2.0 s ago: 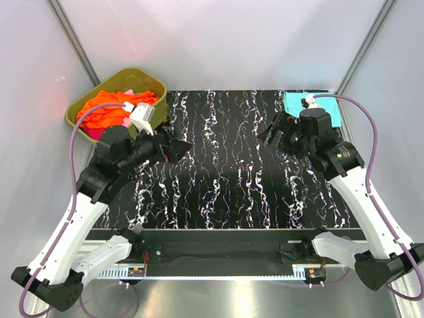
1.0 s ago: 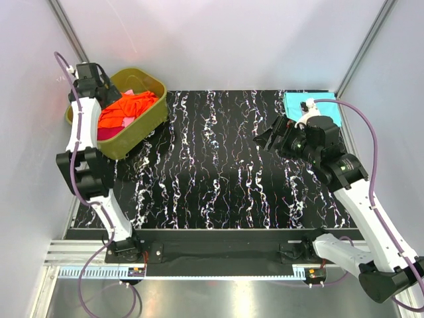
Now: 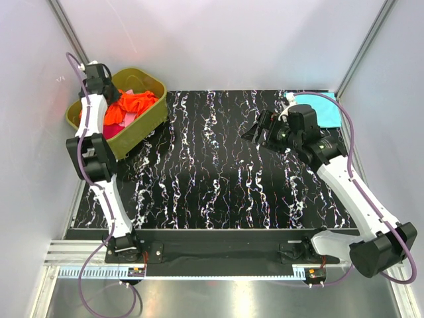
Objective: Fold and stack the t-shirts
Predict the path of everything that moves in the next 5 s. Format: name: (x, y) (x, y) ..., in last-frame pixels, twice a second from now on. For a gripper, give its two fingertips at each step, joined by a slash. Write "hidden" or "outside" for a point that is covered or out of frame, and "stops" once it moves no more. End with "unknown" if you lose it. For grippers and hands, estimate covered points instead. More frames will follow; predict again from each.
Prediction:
orange t-shirt: (118, 107) (125, 67) (177, 106) (209, 181) (213, 187) (213, 187) (213, 187) (213, 187) (220, 182) (252, 136) (252, 165)
robot's left gripper: (117, 97)/(117, 97) (108, 44)/(108, 44) (167, 83)/(167, 83) (192, 158)/(198, 156) (189, 186)/(201, 186) (184, 197)/(198, 196) (194, 196)/(194, 196) (194, 197)/(194, 197) (208, 164)/(208, 164) (217, 133)/(217, 133) (187, 180)/(193, 180)
robot's right gripper: (243, 137)/(261, 143) (242, 141)/(259, 148) (247, 142)/(264, 148) (252, 157)/(270, 164) (249, 183)/(263, 191) (242, 174)/(254, 176) (242, 174)/(251, 175) (247, 181)/(251, 182) (257, 153)/(257, 153) (297, 135)/(297, 135) (253, 181)/(253, 181)

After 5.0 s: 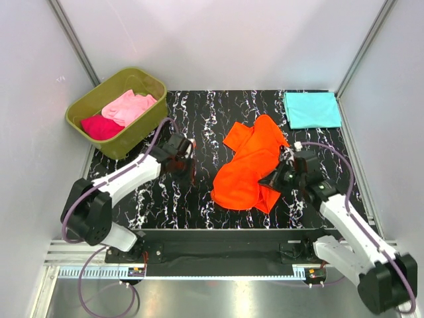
orange t-shirt: (252, 166) (248, 163) (248, 163) (248, 163) (248, 163) (248, 163) (249, 143) (260, 150) (246, 168) stops
robot's left gripper: (191, 184)/(194, 184) (185, 169)/(197, 168) (201, 186)/(215, 188) (205, 180)/(220, 183) (211, 174)/(220, 177) (216, 175)/(216, 175) (205, 132)/(205, 132) (186, 149)/(186, 149) (183, 184)/(183, 184) stops
robot's right gripper: (259, 182)/(259, 182) (219, 168)/(220, 168) (271, 138)/(278, 146) (283, 147)/(290, 158) (281, 142)/(285, 151) (286, 145)/(286, 146) (310, 117)/(310, 117) (312, 136)/(312, 136) (293, 165)/(295, 169) (296, 161)/(301, 170) (297, 173)/(299, 182)

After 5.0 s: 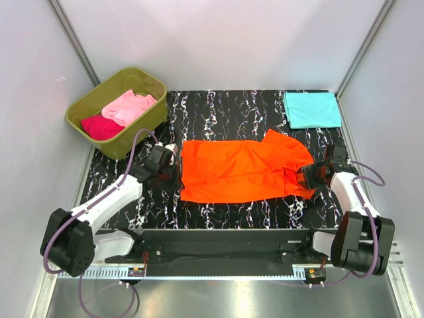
robot's left gripper: (184, 187)/(184, 187) (184, 187)/(184, 187) (184, 187)/(184, 187) (185, 187)/(185, 187) (183, 188)/(187, 187) (178, 174)/(191, 176) (185, 184)/(194, 185) stops
robot's right gripper: (297, 174)/(299, 182) (297, 179)/(300, 187) (298, 177)/(300, 186) (301, 176)/(302, 183) (301, 182)/(301, 182) (308, 167)/(308, 167) (304, 164)/(304, 164) (303, 164)/(304, 166) (302, 165)/(303, 169) (304, 164)/(305, 167) (305, 160)/(306, 164)

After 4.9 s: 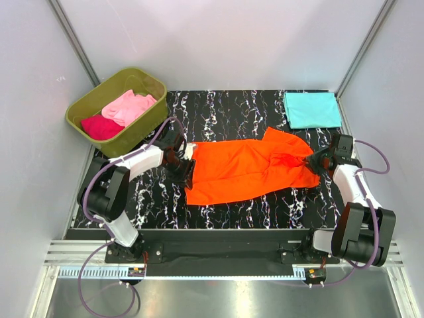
orange t-shirt: (248, 168) (248, 168) (248, 168) (248, 168) (258, 159) (220, 123) (239, 175) (239, 203) (234, 193) (238, 167) (238, 167)
robot's left gripper: (185, 186)/(191, 188) (185, 186)/(191, 187) (185, 186)/(191, 187) (186, 186)/(191, 187) (183, 162)/(183, 162) (131, 101)/(131, 101) (92, 121)/(92, 121) (162, 129)/(162, 129) (173, 140)/(173, 140) (167, 127)/(167, 127) (166, 127)/(166, 127)
robot's right gripper: (304, 160)/(306, 164) (303, 159)/(305, 163) (302, 156)/(304, 161) (301, 161)/(302, 162) (316, 129)/(316, 129) (356, 92)/(356, 92) (403, 142)/(403, 142) (319, 118)/(319, 118) (295, 122)/(295, 122) (290, 103)/(290, 103) (289, 116)/(289, 116)

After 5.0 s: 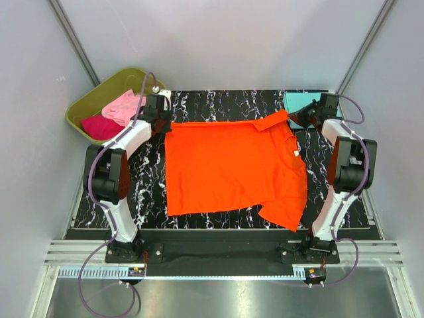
orange t-shirt: (238, 168) (238, 174) (239, 177) stops
robot's left gripper: (166, 127)/(166, 127) (167, 137)/(167, 137) (168, 147)/(168, 147) (166, 151)/(166, 151) (155, 152)/(161, 153) (161, 164)/(168, 164) (178, 146)/(187, 146) (186, 151)/(194, 150) (186, 149)/(194, 148) (185, 148)/(193, 147) (187, 142)/(196, 141)
robot's right gripper: (290, 117)/(290, 117) (295, 138)/(295, 138) (296, 150)/(296, 150) (294, 163)/(294, 163) (294, 165)/(295, 166) (297, 172)/(298, 175) (294, 144)/(300, 150) (290, 140)/(296, 145) (293, 142)/(293, 142) (294, 151)/(294, 151) (303, 142)/(306, 147)

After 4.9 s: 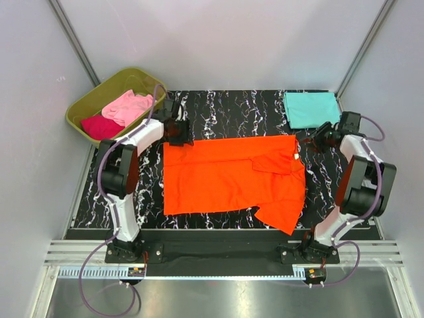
robot's left gripper: (184, 145)/(193, 144) (240, 164)/(247, 164) (250, 171)/(257, 170) (251, 169)/(258, 168) (253, 167)/(260, 165) (257, 166)/(257, 166) (254, 168)/(254, 168) (251, 169)/(254, 169) (233, 152)/(238, 151) (209, 150)/(213, 149) (209, 142)/(215, 141)
robot's right gripper: (302, 141)/(305, 145) (294, 169)/(297, 175) (291, 170)/(294, 176) (290, 172)/(291, 173) (291, 171)/(291, 171) (291, 170)/(291, 170) (289, 177)/(289, 177) (290, 176)/(291, 180) (294, 151)/(294, 151) (293, 148)/(293, 148) (296, 141)/(297, 143)

